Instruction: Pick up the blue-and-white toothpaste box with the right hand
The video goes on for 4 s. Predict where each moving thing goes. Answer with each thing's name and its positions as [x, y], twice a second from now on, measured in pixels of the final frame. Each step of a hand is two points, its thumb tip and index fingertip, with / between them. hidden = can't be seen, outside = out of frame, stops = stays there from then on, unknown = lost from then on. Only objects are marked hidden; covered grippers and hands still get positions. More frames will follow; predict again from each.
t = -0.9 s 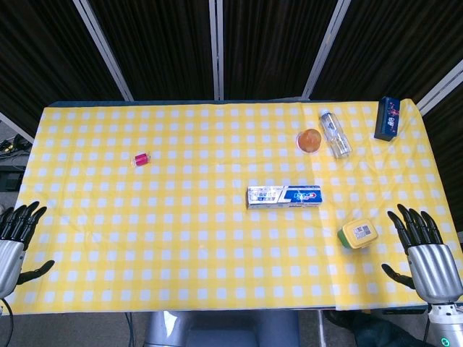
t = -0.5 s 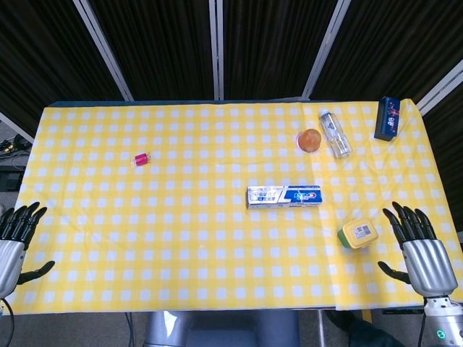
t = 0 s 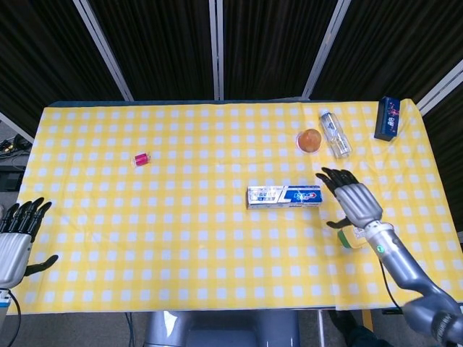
blue-and-white toothpaste box: [284, 197] [284, 197] [284, 197] [282, 193] [286, 175] [292, 150] [298, 139] [293, 165] [286, 202]
toothpaste tube: hidden hidden hidden hidden hidden [273, 156] [260, 159] [254, 158] [254, 157]
right robot hand: [327, 223]/[316, 174] [294, 213]/[282, 173] [291, 209]/[282, 179] [287, 202]/[280, 178] [290, 186]/[275, 165] [301, 160]/[269, 151] [308, 150]/[270, 147] [303, 177]/[275, 162] [301, 206]/[278, 174]

